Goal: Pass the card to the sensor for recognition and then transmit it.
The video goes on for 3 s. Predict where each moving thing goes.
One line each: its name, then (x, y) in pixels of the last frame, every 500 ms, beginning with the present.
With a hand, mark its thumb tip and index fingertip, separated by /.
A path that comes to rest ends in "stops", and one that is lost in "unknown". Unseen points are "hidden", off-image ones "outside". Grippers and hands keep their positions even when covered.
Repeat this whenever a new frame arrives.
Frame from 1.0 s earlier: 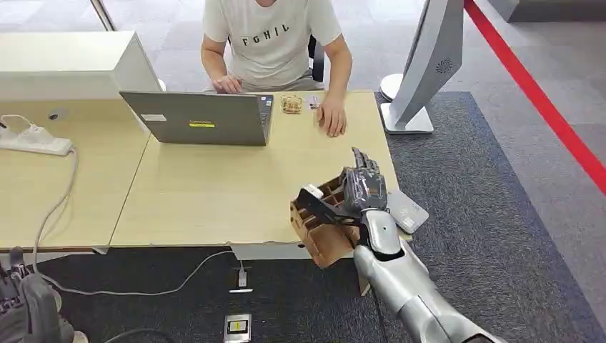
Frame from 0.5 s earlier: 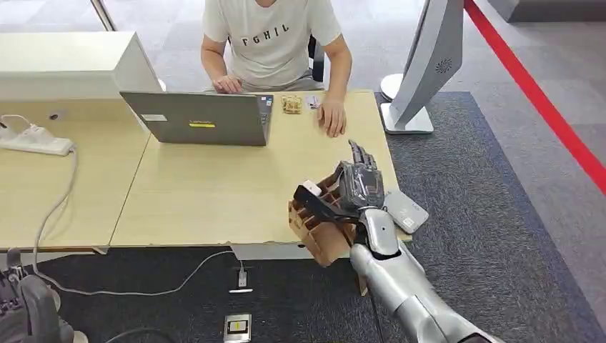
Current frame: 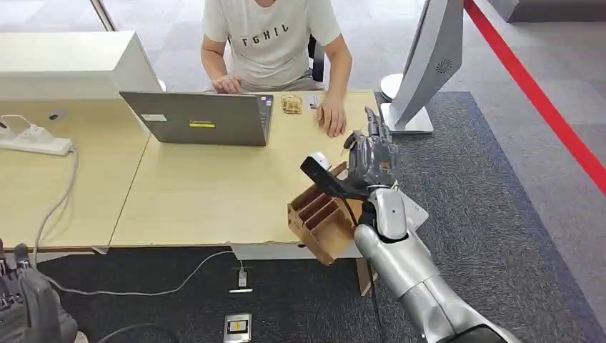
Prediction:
small yellow card: (348, 151) (371, 133) (367, 133) (352, 134) (340, 132) (329, 118) (313, 96)
left robot hand: (28, 271)/(21, 246) (50, 247)/(49, 220) (69, 237)/(66, 207) (78, 235)/(75, 205) (79, 241)/(75, 210) (72, 248)/(67, 218) (59, 257)/(53, 227)
right robot hand: (346, 145)/(367, 108) (369, 128)/(394, 97) (366, 129)/(390, 96) (353, 132)/(375, 94) (337, 137)/(356, 103) (326, 147)/(339, 114) (322, 149)/(339, 95)
human hand on the right: (317, 121)/(325, 133) (322, 117)/(329, 130) (343, 101)/(353, 122) (345, 120)/(358, 124) (340, 122)/(348, 123) (331, 111)/(339, 113) (318, 87)/(324, 93)

